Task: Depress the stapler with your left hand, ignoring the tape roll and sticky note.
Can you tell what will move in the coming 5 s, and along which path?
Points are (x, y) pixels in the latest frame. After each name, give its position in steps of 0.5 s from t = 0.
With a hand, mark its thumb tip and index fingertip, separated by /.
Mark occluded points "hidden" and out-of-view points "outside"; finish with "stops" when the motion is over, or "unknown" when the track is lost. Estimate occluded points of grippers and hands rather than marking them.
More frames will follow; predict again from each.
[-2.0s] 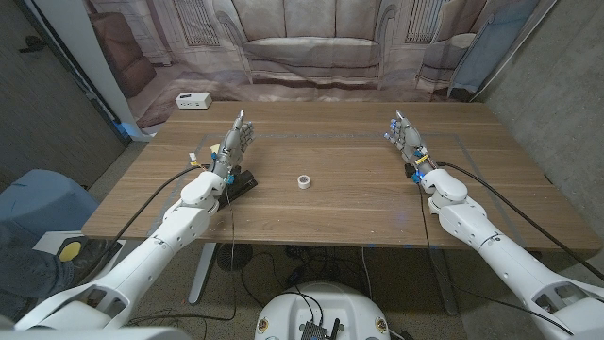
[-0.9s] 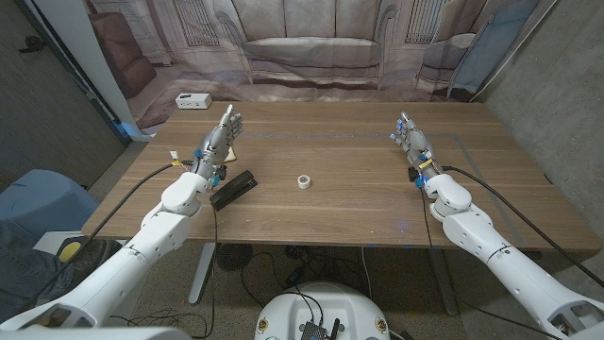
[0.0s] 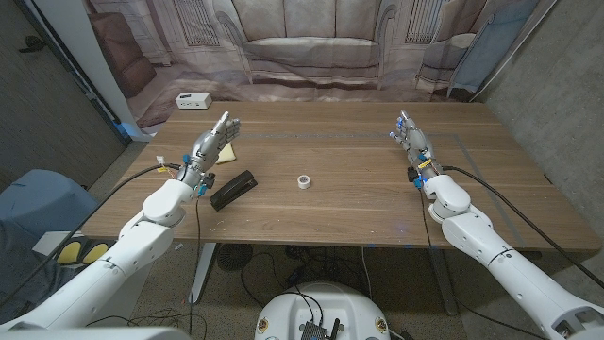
left robot hand: (227, 112)/(238, 121) (225, 117)/(235, 124) (219, 126)/(231, 131) (211, 138)/(224, 142) (206, 145)/(219, 147) (208, 147)/(216, 147) (211, 149)/(214, 147) (216, 150)/(213, 147) (224, 153)/(216, 146) (232, 158)/(219, 147) (240, 163)/(221, 147)

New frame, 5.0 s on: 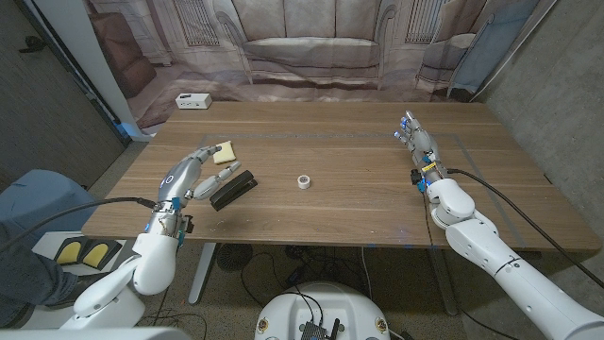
left robot hand: (240, 163)/(221, 147) (244, 164)/(224, 148) (249, 165)/(229, 149) (252, 169)/(234, 155) (255, 172)/(239, 160) (258, 176)/(242, 165) (261, 178)/(245, 170) (261, 183)/(245, 174) stops

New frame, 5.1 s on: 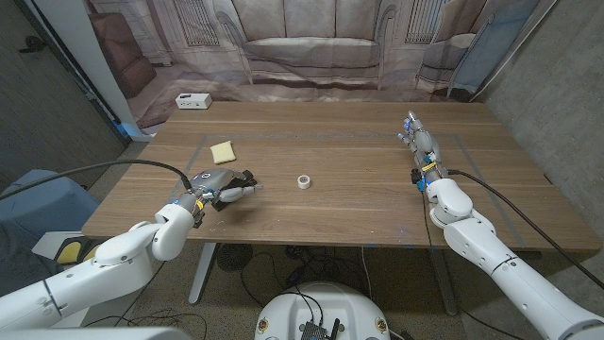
robot's left hand: (254, 183) (255, 186) (254, 189) (255, 190) (256, 193) (255, 199) (254, 200) (252, 198) (252, 193) (252, 188) (250, 185)

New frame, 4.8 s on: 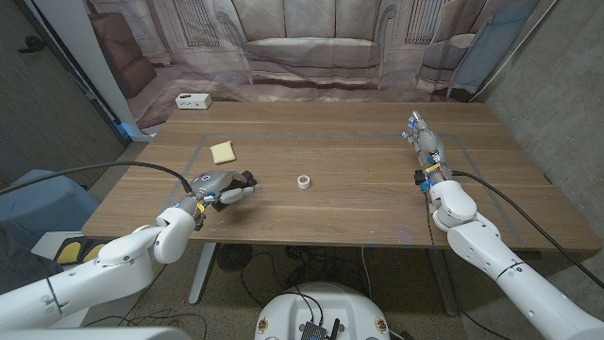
left robot hand: (261, 188)/(246, 179) (259, 184)/(245, 176) (258, 179)/(244, 172) (256, 174)/(243, 168) (255, 169)/(240, 160) (253, 162)/(238, 153) (250, 155)/(236, 147) (246, 147)/(235, 142) (243, 141)/(238, 138) (242, 134)/(235, 134) (242, 129)/(237, 131)

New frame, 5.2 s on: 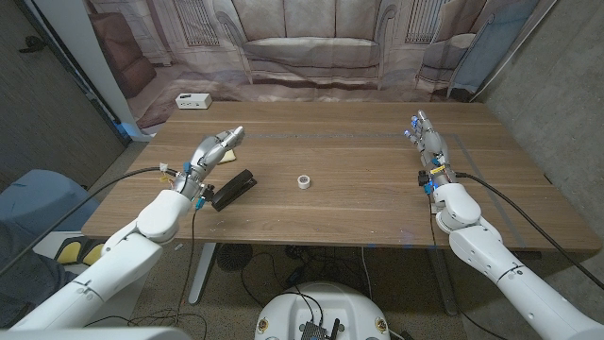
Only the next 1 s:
left robot hand: (242, 127)/(238, 130) (244, 121)/(244, 126) (246, 109)/(249, 115)

